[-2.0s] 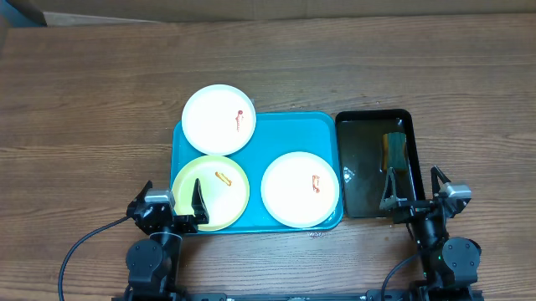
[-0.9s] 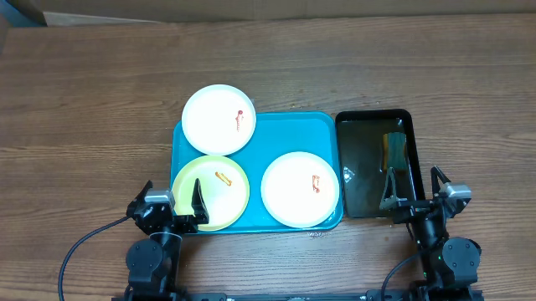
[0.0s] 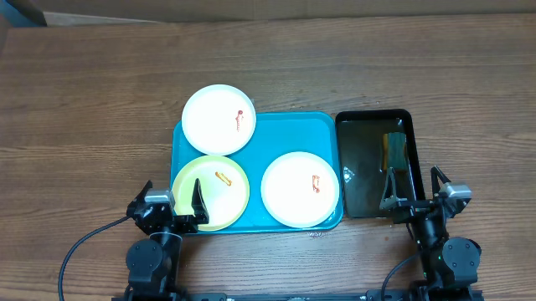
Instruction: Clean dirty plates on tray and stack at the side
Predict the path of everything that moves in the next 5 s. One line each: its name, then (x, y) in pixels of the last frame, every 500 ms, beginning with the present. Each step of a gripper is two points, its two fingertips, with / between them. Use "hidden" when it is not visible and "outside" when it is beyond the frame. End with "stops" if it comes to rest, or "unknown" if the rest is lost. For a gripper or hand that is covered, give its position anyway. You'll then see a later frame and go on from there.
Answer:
green and yellow sponge: (394, 151) (394, 151) (394, 151) (394, 151) (394, 151) (394, 151) (395, 152) (395, 153) (394, 156) (392, 163) (391, 166)
robot's left gripper: (152, 183)/(196, 180) (152, 183)/(196, 180) (152, 183)/(196, 180) (139, 185)/(184, 179) (171, 178)/(213, 184) (168, 153)/(215, 161) (227, 153)/(250, 152) (249, 168)/(272, 167) (250, 167)/(273, 166) (250, 165)/(273, 164) (248, 163)/(272, 162)
robot's right gripper: (391, 170)/(432, 168) (391, 170)/(432, 168) (390, 170)/(432, 168) (391, 170)/(432, 168) (385, 175)/(423, 173) (388, 146)/(431, 144) (366, 126)/(388, 130) (374, 141)/(401, 146) (381, 153)/(404, 157) (381, 172)/(397, 175) (376, 158)/(396, 162)

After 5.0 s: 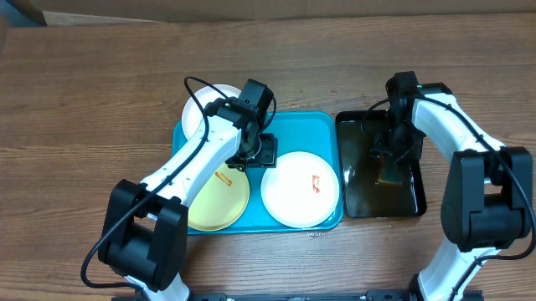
white plate: (300, 190) (300, 190) (300, 190) (300, 190) (300, 190) (299, 189) (302, 173) (299, 167) stops
green and yellow sponge: (391, 166) (389, 165) (388, 166) (388, 166) (386, 166) (386, 165) (386, 164) (385, 164) (384, 164) (383, 163) (383, 159)
robot's left gripper: (248, 163)/(272, 162) (247, 162)/(272, 161) (245, 165)/(270, 164) (245, 167)/(269, 166) (250, 174)/(270, 173) (256, 174)/(265, 174) (265, 170)/(265, 170) (251, 163)/(262, 162) (254, 166)/(266, 165) stops
robot's right gripper: (376, 158)/(396, 162) (372, 159)/(390, 164) (375, 154)/(394, 159) (376, 161)/(392, 164) (376, 162)/(388, 164) (376, 161)/(388, 164) (375, 160)/(388, 163) (371, 158)/(390, 162) (370, 160)/(392, 164) (379, 166)/(384, 167) (383, 162)/(383, 162)

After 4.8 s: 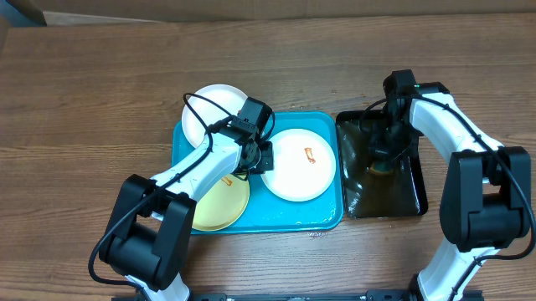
green and yellow sponge: (382, 160) (385, 158) (383, 154) (357, 146) (322, 145) (320, 149) (319, 152) (318, 156) (307, 162) (296, 168) (339, 158)
robot's right gripper: (381, 158)/(382, 158) (383, 154)/(384, 154) (391, 157)/(391, 157) (354, 137)/(354, 137) (318, 140)/(318, 140) (319, 145)/(319, 145) (320, 150)/(320, 150) (315, 153)/(315, 153) (307, 158)/(307, 158) (294, 170)/(294, 170) (333, 141)/(333, 141)

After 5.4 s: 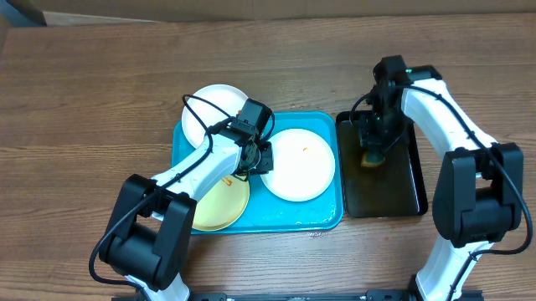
green and yellow sponge: (373, 150) (377, 158) (377, 156) (366, 147) (320, 138) (308, 145) (311, 149) (311, 146) (309, 143) (303, 145) (319, 144)
robot's right gripper: (370, 150)/(370, 150) (368, 157)/(387, 158) (376, 160)/(378, 161) (374, 145)/(374, 145) (315, 140)/(315, 140) (310, 149)/(310, 148) (309, 150)/(311, 150) (309, 148)/(312, 147) (310, 142)/(311, 142) (301, 146)/(303, 145) (292, 169)/(293, 168)

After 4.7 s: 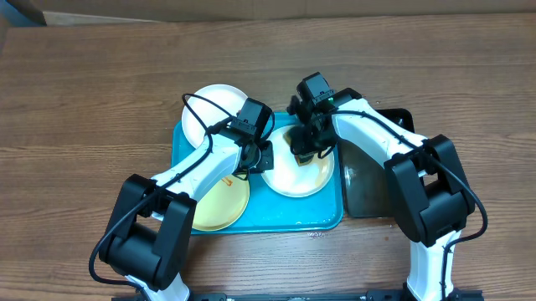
white plate: (297, 161) (297, 162) (297, 162) (299, 162) (298, 159) (295, 145) (292, 130) (325, 123) (353, 129) (372, 136) (389, 139)
green and yellow sponge: (300, 147) (331, 143) (363, 138) (372, 151) (373, 150) (373, 150) (373, 150) (373, 150) hidden hidden hidden
robot's left gripper: (260, 164)/(260, 164) (260, 164)/(260, 164) (255, 165)/(265, 164) (261, 166)/(266, 165) (263, 166)/(264, 166) (256, 146)/(256, 146) (256, 122)/(256, 122) (282, 109)/(282, 109) (323, 113)/(323, 113) (364, 119)/(364, 119) (378, 115)/(378, 115)
robot's right gripper: (298, 153)/(300, 152) (300, 150)/(301, 150) (364, 142)/(364, 142) (370, 151)/(380, 152) (396, 119)/(410, 123) (414, 119)/(433, 128) (408, 119)/(439, 133) (412, 107)/(445, 124) (439, 105)/(472, 129) stops

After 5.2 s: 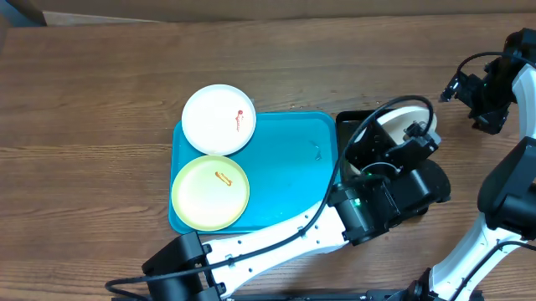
white plate: (395, 140) (340, 130) (205, 83) (124, 114) (122, 133) stops
robot's left gripper: (372, 122)/(372, 123) (332, 115)/(332, 115) (167, 102)/(167, 102) (91, 146)/(91, 146) (90, 160)/(102, 143) (156, 145)/(171, 133) (214, 155)/(232, 151) (175, 129)/(191, 124) (173, 128)/(189, 124) (183, 126)/(193, 124) (181, 121)/(192, 119)

